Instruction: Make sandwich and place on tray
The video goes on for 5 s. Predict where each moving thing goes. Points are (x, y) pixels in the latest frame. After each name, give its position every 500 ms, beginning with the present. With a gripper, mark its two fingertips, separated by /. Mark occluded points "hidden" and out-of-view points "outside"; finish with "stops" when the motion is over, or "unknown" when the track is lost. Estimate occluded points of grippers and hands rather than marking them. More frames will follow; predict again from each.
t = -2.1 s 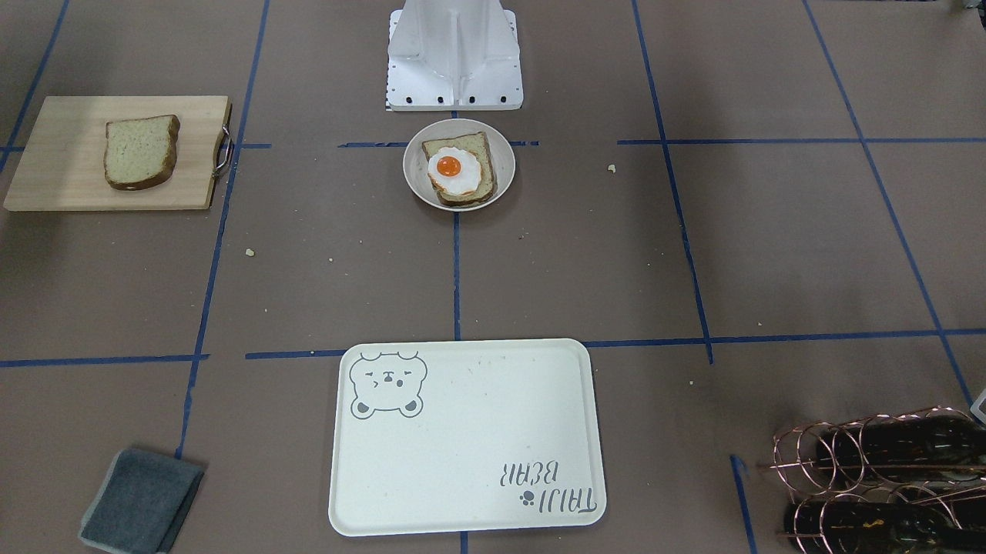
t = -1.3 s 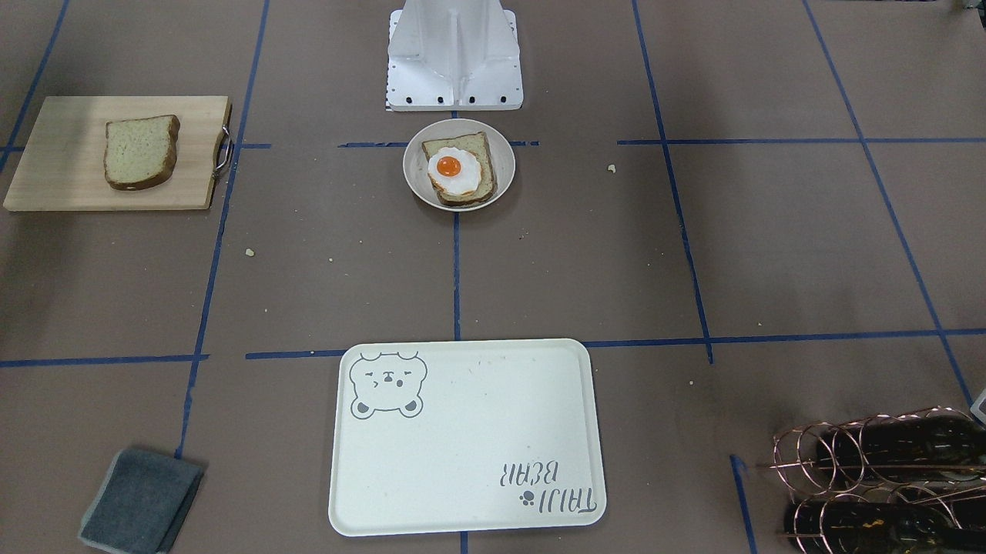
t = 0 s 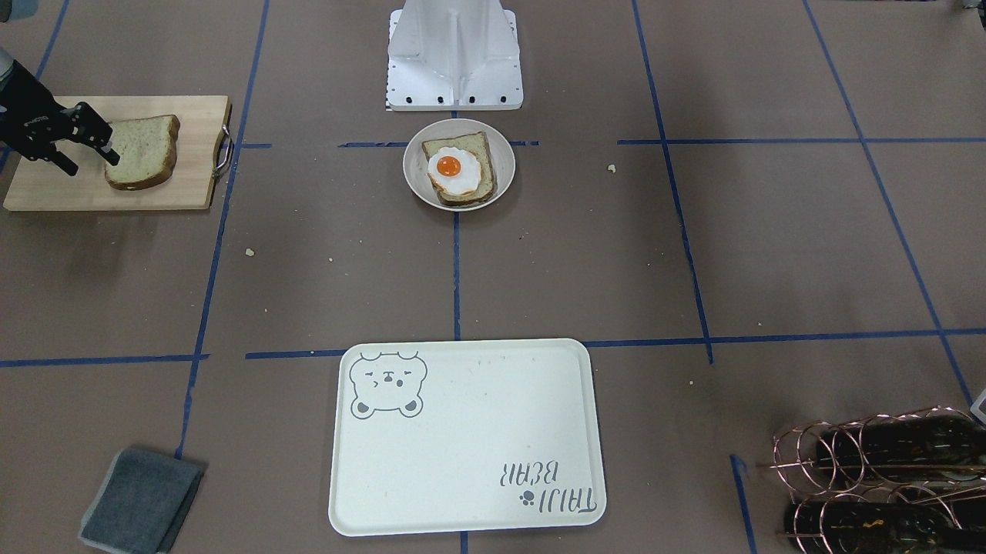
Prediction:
plain bread slice: (140, 152) (140, 152) (140, 152) (145, 151) (172, 141) (231, 135) (322, 131) (396, 130) (419, 140) (442, 150) (454, 155)
robot's right gripper: (114, 162)/(75, 172) (127, 165)/(93, 174) (130, 165)/(102, 172) (120, 164)/(116, 166) (133, 152)/(131, 153) (176, 127)/(174, 128) (277, 132)/(276, 133) (404, 142)/(403, 143) (428, 151)/(426, 152) (426, 159)/(412, 167) (372, 180)/(324, 193)

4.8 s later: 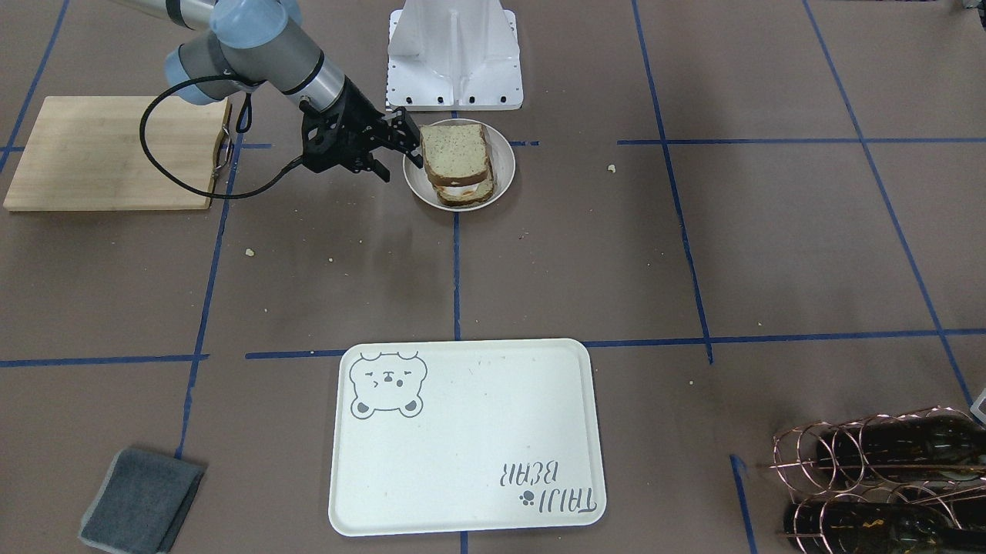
plain bread slice: (454, 155) (454, 155) (454, 155) (454, 155) (454, 155) (454, 155) (454, 155) (454, 155) (454, 160) (454, 196) (454, 232)
round white plate: (459, 165) (459, 165) (459, 165) (459, 165) (459, 165) (459, 165) (459, 165) (459, 165) (459, 170) (461, 208) (463, 247)
bread slice with egg topping: (461, 168) (461, 168) (461, 168) (461, 168) (461, 168) (461, 168) (461, 168) (461, 168) (461, 173) (463, 212) (465, 250)
fried egg: (454, 171) (454, 171) (454, 171) (454, 171) (454, 171) (454, 171) (454, 171) (454, 171) (455, 176) (456, 215) (457, 254)
robot's left gripper: outside outside outside outside (976, 222)/(899, 182) (727, 195)/(671, 164) (587, 175)/(544, 164) (524, 176)/(503, 175) (514, 171)/(496, 169) (502, 167)/(500, 166) (508, 206)/(507, 206)
robot's right gripper: (407, 167)/(374, 180) (312, 194)/(256, 207) (108, 209)/(41, 228) outside outside outside stops

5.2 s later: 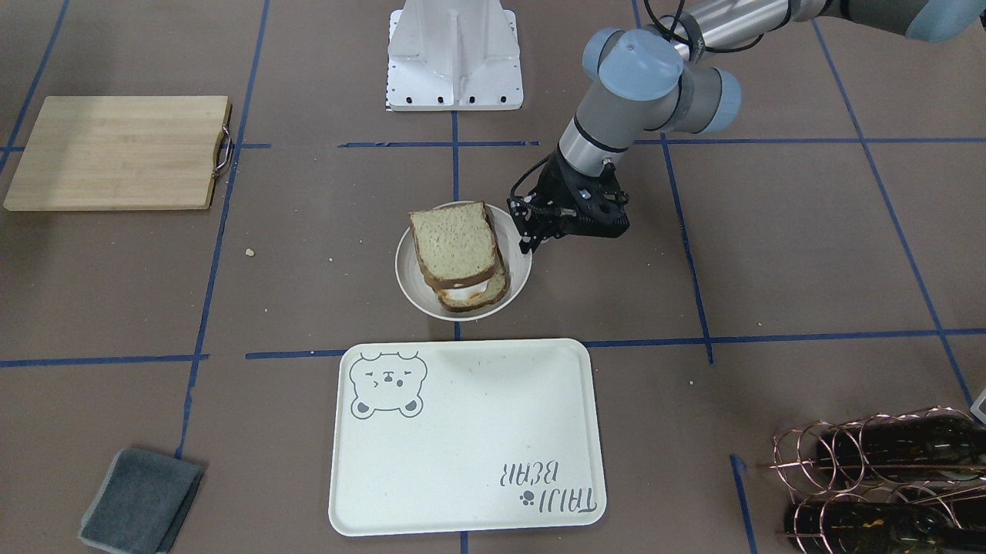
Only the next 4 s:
plain bread slice: (454, 246) (453, 298) (451, 350) (450, 402) stops
round white plate: (464, 262) (463, 313) (462, 365) (461, 417) stops
bread slice with egg topping: (465, 265) (464, 317) (463, 369) (462, 422) stops
fried egg: (458, 269) (457, 322) (456, 374) (455, 426) stops
robot's left gripper: (516, 249)/(514, 248) (516, 361)/(514, 361) (510, 407)/(507, 407) (535, 418)/(501, 416) (628, 359)/(564, 346) (766, 255)/(699, 237) (948, 216)/(885, 195) outside/(945, 157) outside/(977, 152)

